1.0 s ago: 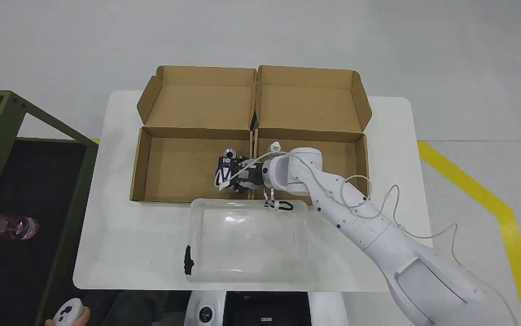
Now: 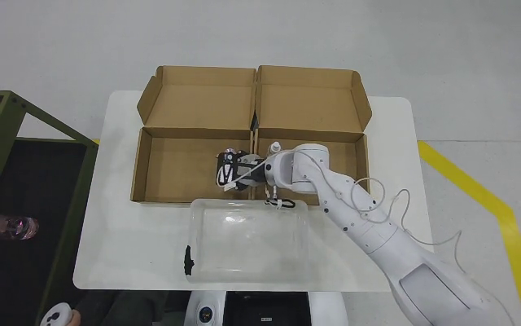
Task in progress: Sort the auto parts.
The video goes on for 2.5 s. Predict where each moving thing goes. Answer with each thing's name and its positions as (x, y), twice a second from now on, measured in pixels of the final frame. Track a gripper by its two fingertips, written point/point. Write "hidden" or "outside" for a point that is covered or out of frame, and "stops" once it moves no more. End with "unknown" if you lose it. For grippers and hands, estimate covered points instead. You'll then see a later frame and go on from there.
robot's right gripper: (219, 185)/(221, 157) (217, 184)/(222, 150) (241, 201)/(250, 162) (278, 200)/(297, 163) (322, 205)/(354, 169) (344, 213)/(384, 178)

